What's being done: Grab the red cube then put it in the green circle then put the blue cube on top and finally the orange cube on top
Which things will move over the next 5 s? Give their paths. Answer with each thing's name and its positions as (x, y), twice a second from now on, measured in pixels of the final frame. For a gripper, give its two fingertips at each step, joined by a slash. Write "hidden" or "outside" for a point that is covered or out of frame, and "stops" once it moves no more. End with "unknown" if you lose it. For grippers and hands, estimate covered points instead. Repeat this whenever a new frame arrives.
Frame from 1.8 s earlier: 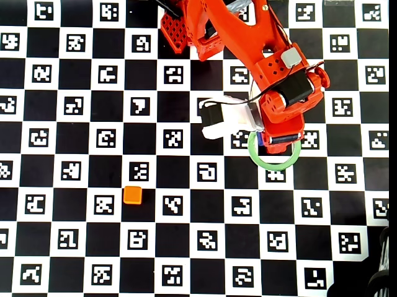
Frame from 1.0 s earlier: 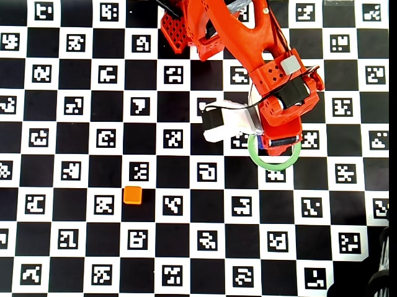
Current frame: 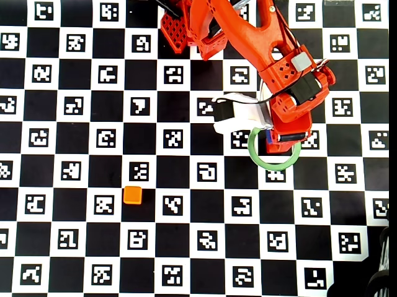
blue cube: (276, 134) (285, 136) (294, 139) (294, 140) (292, 142) (285, 142) (282, 142) (279, 140) (277, 139) (280, 140) (280, 139)
red robot gripper: (277, 126)/(279, 144) (285, 127)/(287, 146) (294, 130)/(296, 149) (294, 132)/(296, 150) (292, 133)/(293, 152) (285, 134)/(287, 152) (282, 134)/(283, 152) (279, 132)/(280, 150) (278, 131)/(279, 149) (280, 131)/(281, 150) (281, 131)/(282, 149)

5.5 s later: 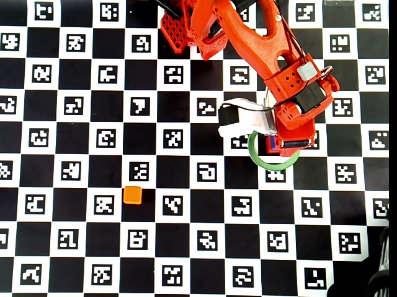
red robot gripper: (280, 131)/(282, 149) (280, 131)/(282, 149) (281, 131)/(282, 150) (282, 132)/(283, 150) (282, 132)/(283, 150) (281, 131)/(285, 168) (279, 129)/(282, 170) (276, 125)/(281, 171) (259, 125)/(264, 172) (230, 129)/(233, 173) (186, 147)/(185, 190)

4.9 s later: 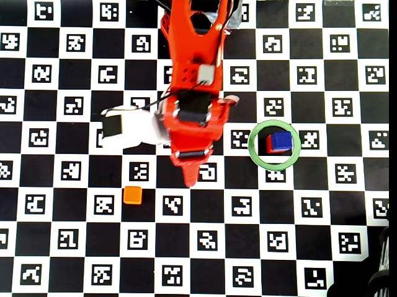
red robot gripper: (191, 144)/(189, 186) (167, 161)/(167, 203) (147, 175)/(148, 216) (136, 184)/(136, 224) (132, 187)/(130, 227) (132, 188)/(130, 229) (134, 189)/(131, 231) (135, 187)/(130, 230) (135, 187)/(131, 218) (135, 187)/(131, 206) (150, 178)/(146, 197)

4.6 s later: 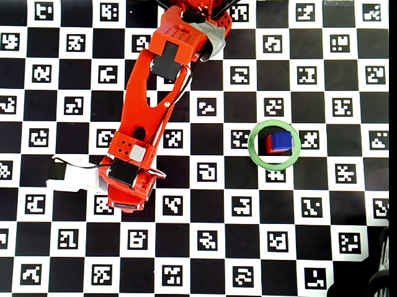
red robot gripper: (135, 187)/(131, 204) (153, 176)/(150, 195) (172, 165)/(169, 185) (201, 154)/(198, 175) (245, 142)/(243, 163) (281, 132)/(280, 153) (290, 129)/(290, 150) (292, 128)/(292, 149) (289, 128)/(290, 149) stops

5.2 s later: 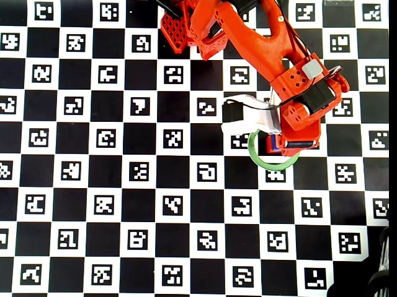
red robot gripper: (286, 128)/(287, 148) (285, 129)/(288, 149) (286, 130)/(290, 150) (286, 130)/(290, 150) (283, 129)/(290, 166) (283, 127)/(288, 165) (282, 123)/(288, 163) (247, 125)/(247, 159) (207, 124)/(203, 141) (184, 127)/(186, 137) (185, 125)/(190, 129)

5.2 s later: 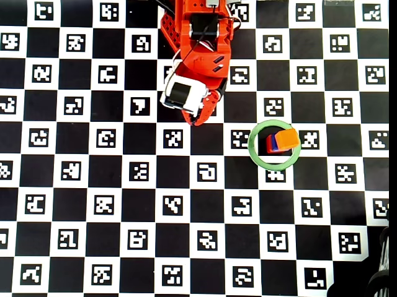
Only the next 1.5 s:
red robot gripper: (190, 122)/(195, 125) (192, 118)/(197, 120) (193, 113)/(199, 115) (195, 110)/(200, 111)

